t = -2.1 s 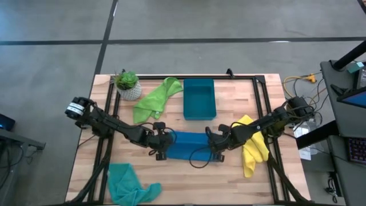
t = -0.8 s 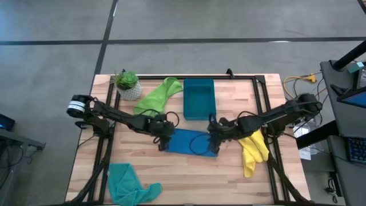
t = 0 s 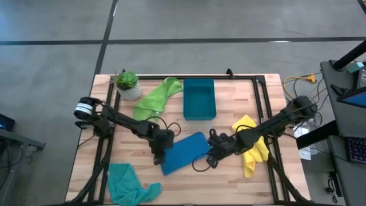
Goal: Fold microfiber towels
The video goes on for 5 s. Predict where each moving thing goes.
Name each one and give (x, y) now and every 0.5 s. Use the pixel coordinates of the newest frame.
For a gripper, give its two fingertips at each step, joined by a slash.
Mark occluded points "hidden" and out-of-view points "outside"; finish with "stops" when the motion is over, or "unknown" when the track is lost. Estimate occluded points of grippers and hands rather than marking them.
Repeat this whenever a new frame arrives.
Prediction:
robot's left gripper: (164, 161)/(164, 161) (181, 154)/(181, 154) (173, 155)/(173, 155) (176, 153)/(177, 156) (175, 156)/(175, 160) (173, 164)/(173, 164) (166, 177)/(166, 177) (162, 180)/(162, 180) (159, 176)/(160, 182) (154, 171)/(155, 178) (141, 167)/(143, 175)
robot's right gripper: (207, 154)/(208, 152) (210, 157)/(211, 155) (207, 149)/(208, 148) (203, 146)/(204, 145) (198, 144)/(199, 143) stops

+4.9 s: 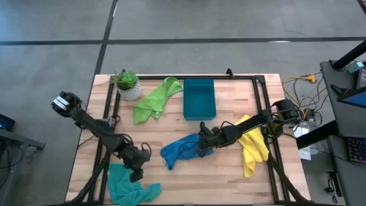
blue microfiber towel: (185, 149) (185, 149) (185, 149) (183, 148) (179, 147) (175, 145) stops
robot's left gripper: (142, 168)/(143, 176) (153, 154)/(155, 162) (165, 147)/(167, 154) (167, 151)/(167, 152) (162, 139)/(162, 139) (159, 136)/(159, 137) (150, 132)/(150, 132) (152, 133)/(152, 133) (154, 135)/(154, 139) (151, 134)/(153, 142) (151, 134)/(153, 142)
robot's right gripper: (201, 144)/(202, 143) (195, 139)/(195, 137) (194, 135)/(194, 134) (197, 133)/(198, 132) (192, 141)/(192, 140) (192, 148)/(192, 146) (196, 155)/(196, 153) (201, 153)/(202, 152) (192, 149)/(192, 147) (194, 136)/(196, 132) (196, 136)/(196, 136)

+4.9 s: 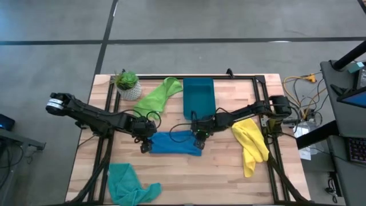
blue microfiber towel: (174, 142) (174, 142) (173, 141) (174, 140) (175, 139) (175, 136) (179, 133) (185, 129) (189, 132) (191, 143) (191, 147)
robot's left gripper: (151, 134)/(153, 142) (158, 134)/(160, 142) (178, 131)/(177, 140) (174, 140)/(174, 147) (163, 145)/(162, 147) (158, 138)/(158, 138) (152, 109)/(152, 109) (157, 106)/(157, 106) (163, 155)/(163, 155) (167, 166)/(167, 166) (164, 152)/(164, 152)
robot's right gripper: (196, 137)/(197, 136) (192, 136)/(192, 136) (189, 133)/(189, 133) (188, 132)/(188, 132) (188, 131)/(188, 131) (195, 128)/(195, 128) (206, 111)/(206, 111) (211, 114)/(211, 114) (215, 158)/(215, 158) (216, 171)/(216, 171) (217, 156)/(217, 156)

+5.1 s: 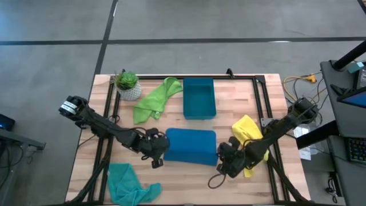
blue microfiber towel: (190, 146) (190, 144) (189, 142) (189, 141) (190, 141) (190, 140) (188, 143) (186, 148) (186, 149) (186, 148) (184, 142)
robot's left gripper: (166, 149)/(166, 149) (168, 139)/(168, 139) (166, 135)/(166, 135) (166, 131)/(166, 131) (167, 125)/(167, 126) (166, 130)/(167, 135) (165, 146)/(165, 146) (171, 168)/(171, 168) (187, 151)/(187, 151) (206, 139)/(206, 139) (196, 125)/(196, 125)
robot's right gripper: (217, 154)/(217, 154) (213, 144)/(213, 144) (212, 138)/(212, 138) (213, 136)/(213, 136) (215, 132)/(215, 131) (207, 133)/(209, 130) (205, 138)/(206, 135) (207, 142)/(208, 140) (208, 147)/(208, 144) (216, 153)/(216, 150) (217, 152)/(217, 149)

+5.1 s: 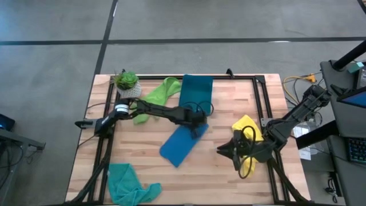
robot's left gripper: (194, 123)/(194, 123) (182, 114)/(182, 114) (153, 140)/(153, 140) (158, 149)/(158, 149) (170, 156)/(170, 156) (173, 162)/(173, 162) (172, 162)/(172, 162) (172, 162)/(172, 162) (167, 166)/(167, 166) (170, 161)/(167, 168) (171, 159)/(167, 167)
robot's right gripper: (217, 151)/(217, 148) (196, 159)/(197, 157) (174, 156)/(174, 156) (188, 167)/(188, 167) (200, 172)/(200, 171) (203, 174)/(199, 168) (197, 171)/(193, 166) (194, 172)/(190, 168) (193, 171)/(192, 170) (192, 171)/(192, 170) (187, 172)/(187, 171)

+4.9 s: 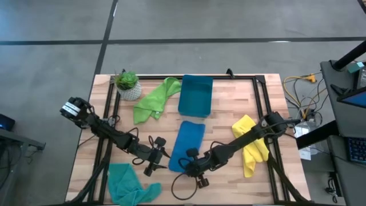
robot's left gripper: (171, 158)/(167, 167) (175, 166)/(172, 174) (171, 166)/(170, 169) (169, 165)/(169, 165) (166, 172)/(166, 172) (169, 170)/(169, 171) (177, 161)/(176, 169) (185, 167)/(185, 176) (178, 166)/(180, 174) (174, 169)/(175, 175) (173, 173)/(173, 173)

